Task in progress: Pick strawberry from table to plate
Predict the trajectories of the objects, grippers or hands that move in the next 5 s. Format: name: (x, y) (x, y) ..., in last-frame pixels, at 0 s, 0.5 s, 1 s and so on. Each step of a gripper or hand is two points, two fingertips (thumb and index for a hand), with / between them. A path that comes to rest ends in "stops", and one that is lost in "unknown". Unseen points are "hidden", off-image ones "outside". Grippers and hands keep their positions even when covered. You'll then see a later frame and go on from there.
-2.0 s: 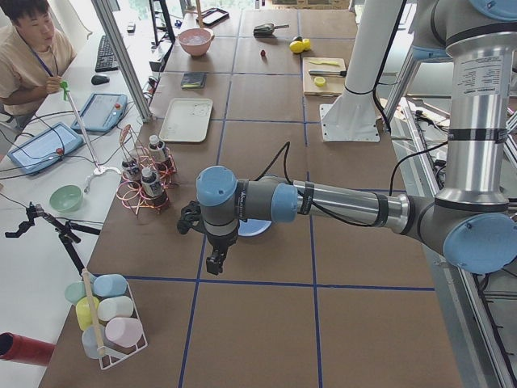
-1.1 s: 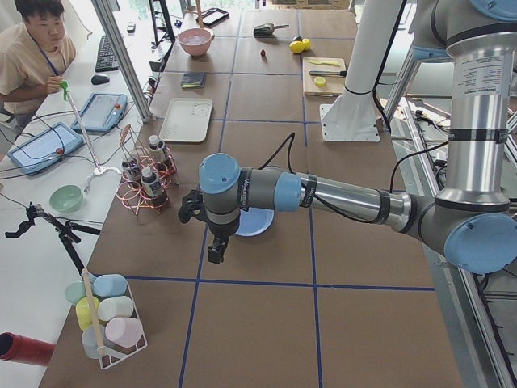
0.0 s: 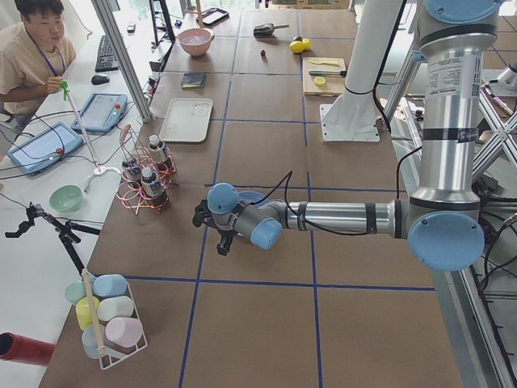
blue plate: (248, 209) (249, 209) (249, 209) (250, 195) (253, 166) (256, 137) (259, 118) (262, 119) stops
left gripper: (221, 255)/(225, 250) (232, 251)/(236, 246) (238, 248)/(241, 243) (239, 229)/(242, 225) (240, 189)/(243, 186) (241, 150)/(243, 147) (243, 124)/(245, 122) (247, 127)/(250, 124) (251, 128)/(254, 125) stops
right gripper: outside outside outside outside outside outside outside outside (263, 18)/(267, 19) (266, 38)/(269, 39) (265, 47)/(268, 47)

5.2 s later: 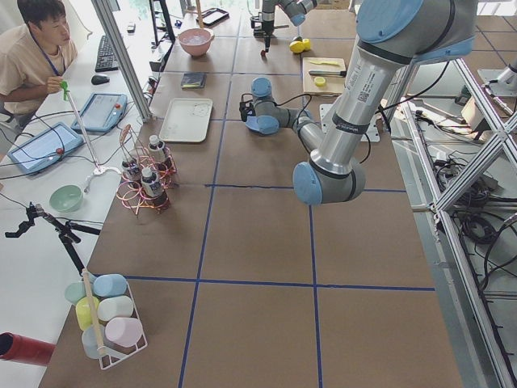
red strawberry: (263, 53) (263, 53) (263, 53) (263, 53) (265, 65) (268, 78) (271, 92) hidden hidden hidden hidden
left gripper: (254, 125)/(256, 122) (254, 125)/(256, 122) (254, 125)/(256, 122) (254, 125)/(256, 122) (251, 127)/(253, 123) (247, 128)/(250, 125) (244, 130)/(246, 126) (242, 131)/(244, 127) stops
right gripper: (265, 51)/(268, 51) (264, 52)/(267, 52) (263, 54)/(266, 52) (263, 55)/(265, 53) (265, 66)/(267, 65) (267, 79)/(270, 78) (269, 92)/(272, 91) (268, 103)/(271, 101) (265, 112)/(268, 110) stops

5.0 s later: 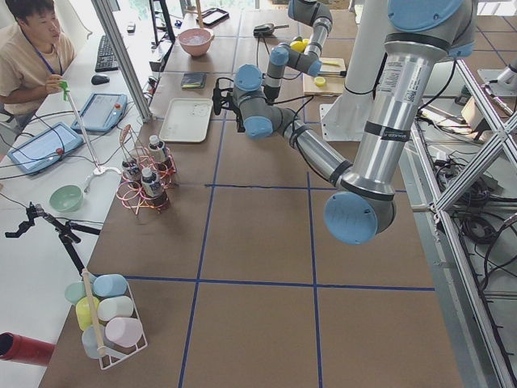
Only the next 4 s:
left gripper: (240, 132)/(242, 129) (240, 144)/(242, 141) (239, 158)/(242, 154) (230, 198)/(234, 194) (234, 235)/(238, 231) (238, 264)/(242, 260) (237, 268)/(241, 264) (232, 266)/(236, 262) (229, 264)/(233, 260)
right gripper: (263, 116)/(267, 114) (261, 91)/(266, 87) (258, 66)/(264, 61) (256, 30)/(259, 27) outside outside outside outside outside
person's hand: (61, 76)/(64, 80) (61, 76)/(64, 80) (61, 76)/(64, 80) (59, 76)/(62, 80) (58, 76)/(61, 81) (55, 78)/(59, 83) (50, 82)/(53, 89) stops

